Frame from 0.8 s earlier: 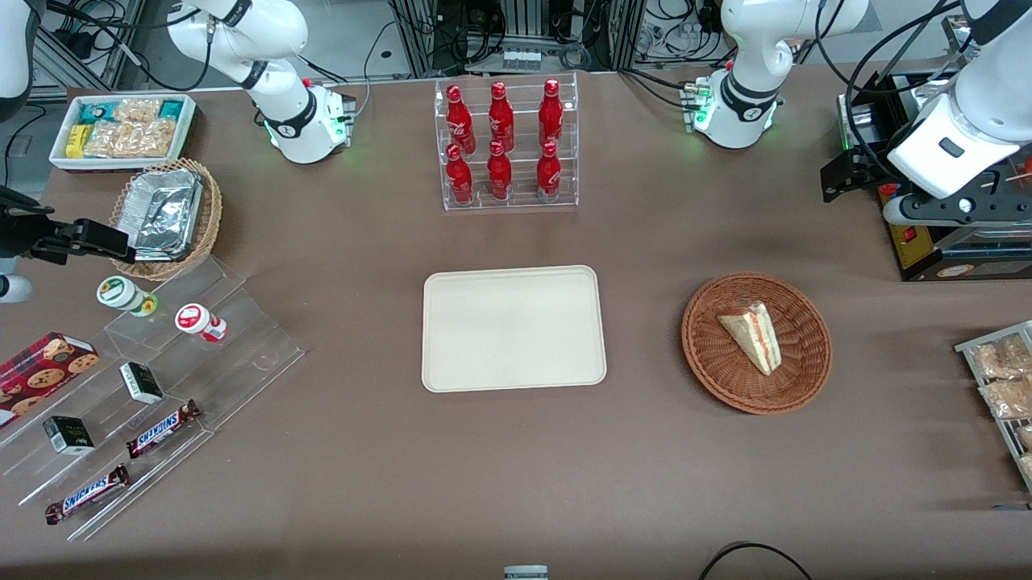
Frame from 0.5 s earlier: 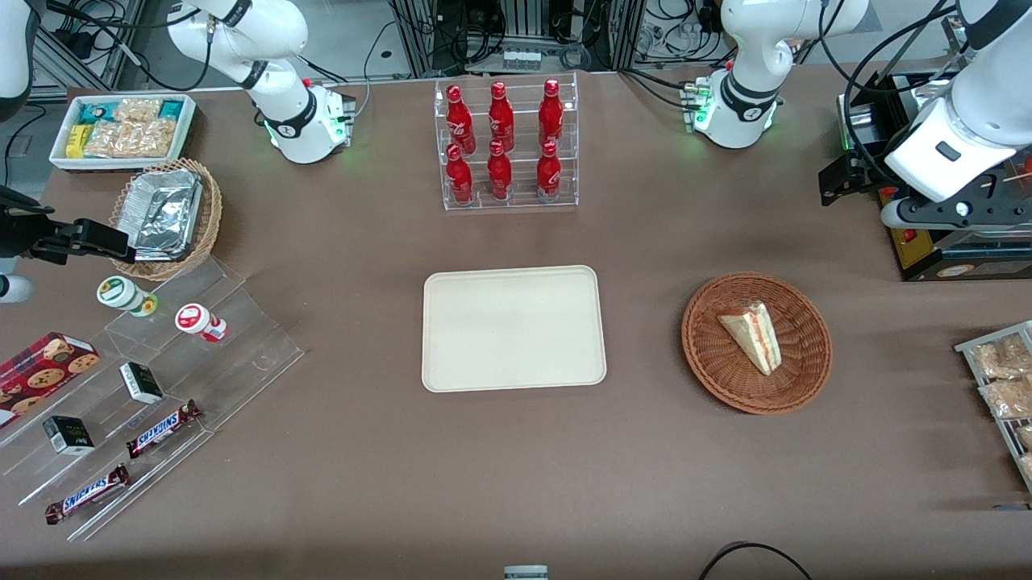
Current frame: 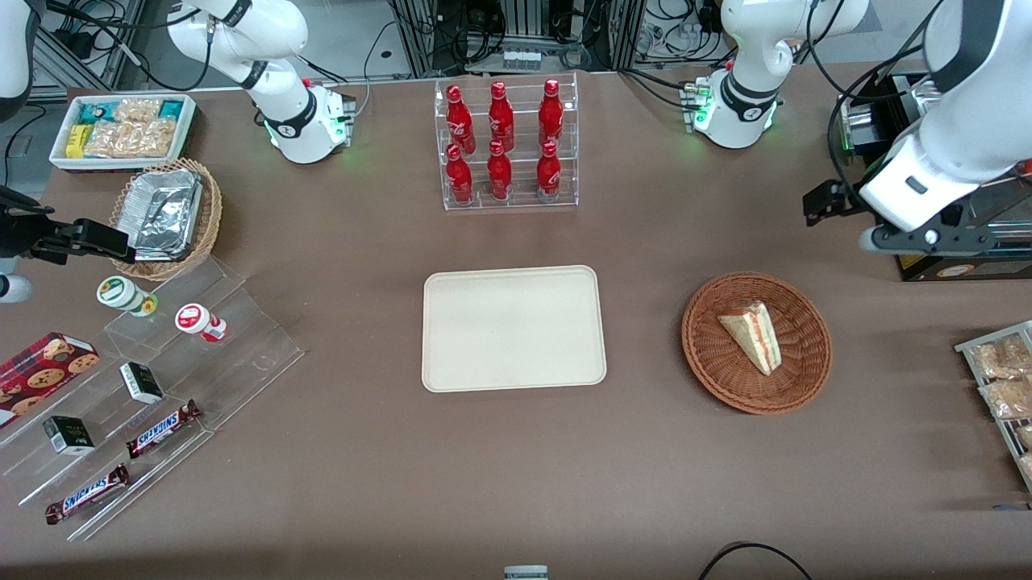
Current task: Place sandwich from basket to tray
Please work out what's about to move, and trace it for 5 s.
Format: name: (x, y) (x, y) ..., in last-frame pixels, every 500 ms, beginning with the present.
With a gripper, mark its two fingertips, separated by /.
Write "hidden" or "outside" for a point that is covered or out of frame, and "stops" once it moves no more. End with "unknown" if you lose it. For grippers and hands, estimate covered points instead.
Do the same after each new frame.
triangular sandwich: (751, 335) (751, 335) (751, 335) (751, 335) (751, 335) (751, 335) (751, 335) (753, 337) (750, 335) (701, 332) (613, 333)
gripper: (810, 222)/(873, 223) (785, 261)/(841, 262) (764, 287)/(814, 287) (759, 311)/(802, 295) (752, 322)/(787, 297) (741, 325)/(776, 300) (738, 330)/(773, 306) (743, 327)/(758, 315) (754, 318)/(762, 313) (709, 310)/(716, 306) (606, 309)/(613, 307)

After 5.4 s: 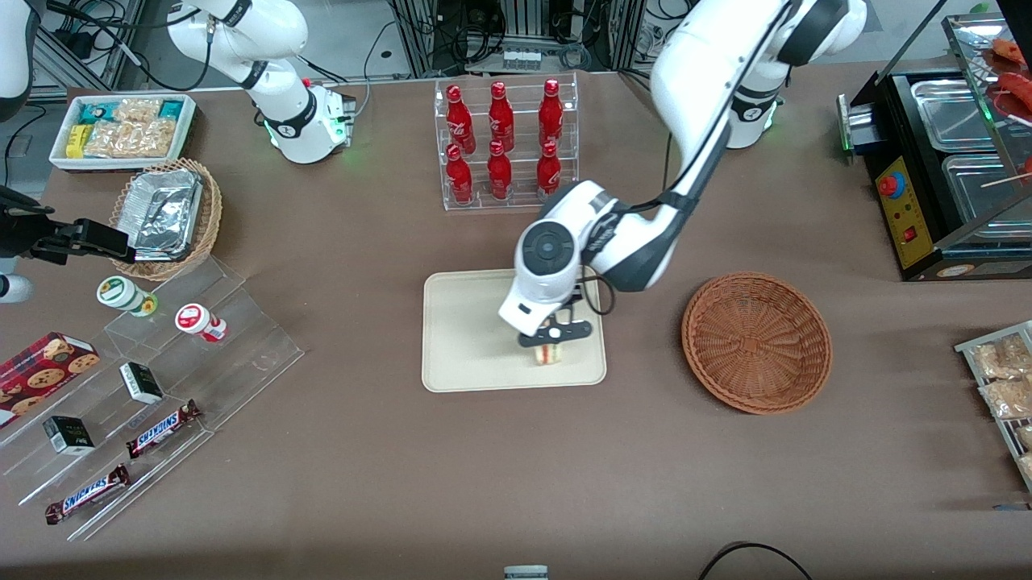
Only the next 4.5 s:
triangular sandwich: (545, 332) (532, 331) (518, 329) stops
gripper: (543, 310)/(550, 309) (508, 305)/(515, 304) (505, 306)/(512, 305) (510, 311)/(517, 310) (496, 315)/(524, 309) (488, 316)/(533, 305) (540, 315)/(591, 309) (627, 313)/(681, 311) (711, 283)/(769, 290) (789, 244)/(850, 254)

